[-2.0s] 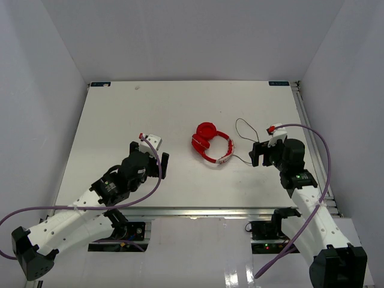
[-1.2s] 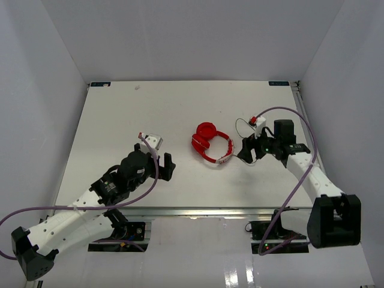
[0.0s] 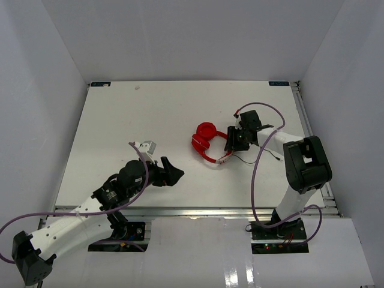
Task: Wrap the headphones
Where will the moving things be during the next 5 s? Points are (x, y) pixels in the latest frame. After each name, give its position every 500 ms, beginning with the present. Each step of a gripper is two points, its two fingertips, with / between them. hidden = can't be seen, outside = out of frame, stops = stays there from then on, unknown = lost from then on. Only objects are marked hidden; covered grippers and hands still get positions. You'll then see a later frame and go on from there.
red headphones: (211, 143) (211, 144) (219, 134) (229, 134) (235, 136) (238, 144) (240, 148) (241, 147) (241, 146) (241, 148) (243, 159)
thin black headphone cable: (250, 145) (250, 145) (247, 148) (246, 147) (244, 148) (243, 153) (239, 155) (239, 156) (239, 156) (237, 156) (222, 161)
robot's left gripper: (168, 170)/(183, 172) (171, 172)/(185, 173) (181, 171)/(193, 179) (202, 163)/(212, 177) (207, 160)/(220, 175) (218, 154)/(230, 169) (216, 167)/(224, 179) (215, 172)/(221, 182) (219, 175)/(223, 182) (217, 179)/(217, 179) (204, 156)/(204, 156)
robot's right gripper: (225, 150)/(233, 150) (231, 149)/(232, 149) (240, 128)/(241, 127) (251, 116)/(252, 115) (252, 115)/(252, 115) (251, 119)/(252, 118) (253, 121)/(254, 120) (255, 120)/(255, 119) (255, 120)/(256, 119) (255, 121)/(256, 120) (255, 133)/(256, 132)

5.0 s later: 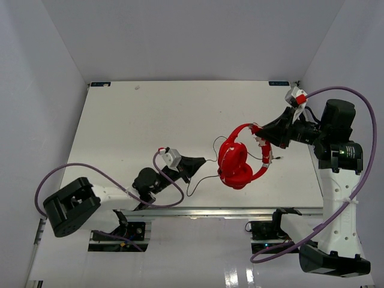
red headphones: (242, 158) (247, 175) (245, 168) (241, 156) (237, 143) (242, 129) (239, 119) (238, 116) (239, 116) (239, 119) (238, 123)
thin black headphone cable: (222, 161) (215, 153) (221, 148) (227, 146) (233, 144) (237, 152) (240, 150) stops
robot's left gripper: (206, 160)/(206, 160) (196, 144)/(196, 144) (205, 120)/(205, 120) (217, 134)/(217, 134) (216, 137)/(216, 137) (228, 154)/(228, 154) (237, 156)/(237, 156) (230, 158)/(232, 159) (229, 155)/(232, 157) (227, 156)/(231, 159) (222, 163)/(227, 168)
robot's right gripper: (255, 131)/(256, 130) (259, 146)/(260, 144) (266, 148)/(267, 147) (254, 141)/(255, 139) (261, 133)/(262, 132) (264, 126)/(265, 126) (263, 117)/(265, 117) (266, 116)/(267, 116) (267, 114)/(268, 114) (266, 116)/(267, 116) (263, 118)/(264, 118)

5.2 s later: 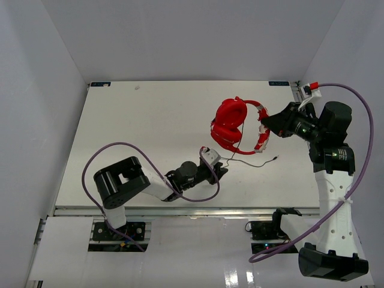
red headphones: (238, 125) (236, 131) (239, 162) (242, 179) (248, 172) (254, 160) (252, 153) (249, 150) (245, 145) (241, 138) (240, 138)
thin black headphone cable: (241, 152) (241, 155) (236, 164) (231, 166) (230, 163) (237, 163) (241, 164) (245, 160) (248, 154) (248, 147) (246, 150)
robot's left gripper: (223, 164)/(228, 169) (224, 167)/(224, 167) (216, 163)/(216, 163) (212, 151)/(212, 151) (221, 156)/(221, 156) (237, 161)/(237, 161) (246, 164)/(248, 164) (254, 159)/(258, 159) (255, 176)/(261, 180) (247, 191)/(249, 193) (234, 180)/(237, 184)
robot's right gripper: (262, 119)/(263, 119) (260, 122)/(261, 122) (254, 139)/(254, 138) (255, 157)/(256, 156) (266, 152)/(267, 151) (276, 143)/(277, 142) (276, 139)/(277, 138) (273, 139)/(274, 139) (269, 136)/(270, 136) (267, 131)/(268, 131) (265, 130)/(266, 130)

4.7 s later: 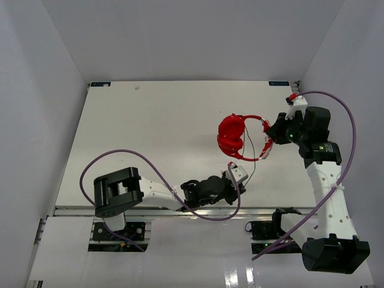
red headphones: (241, 137) (239, 138) (238, 140) (237, 141) (237, 143) (238, 145) (238, 148) (238, 151) (241, 167) (244, 170) (240, 161)
thin black headphone cable: (248, 149) (245, 151) (244, 153) (242, 157) (242, 161) (245, 163) (245, 164) (243, 165) (236, 163) (233, 153) (236, 147)
robot's left gripper: (244, 187)/(246, 190) (234, 176)/(239, 182) (230, 177)/(236, 184) (221, 181)/(229, 189) (223, 186)/(232, 188) (226, 194)/(231, 183) (231, 186)/(233, 181) (224, 178)/(224, 178) (217, 149)/(217, 149) (222, 126)/(223, 126) (240, 128)/(240, 128)
robot's right gripper: (267, 131)/(268, 130) (264, 130)/(265, 130) (262, 131)/(263, 131) (261, 133)/(262, 133) (262, 134)/(263, 133) (262, 135)/(263, 135) (262, 136)/(263, 136) (262, 137)/(263, 137) (262, 148)/(263, 147) (265, 153)/(265, 152) (265, 147)/(266, 146)

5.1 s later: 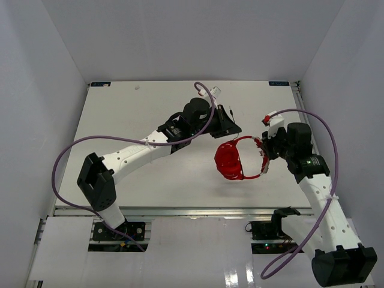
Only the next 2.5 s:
red headphones: (239, 158) (226, 148) (224, 142) (224, 138) stops
thin black headphone cable: (237, 146) (224, 142) (221, 136) (221, 132) stops
robot's left gripper: (240, 130)/(240, 130) (229, 133)/(229, 133) (223, 137)/(223, 137) (215, 141)/(225, 141) (195, 139)/(210, 144) (164, 157)/(180, 166)
robot's right gripper: (261, 145)/(262, 145) (251, 141)/(252, 141) (245, 141)/(246, 141) (242, 134)/(246, 134) (241, 130)/(259, 129) (253, 147)/(272, 141)

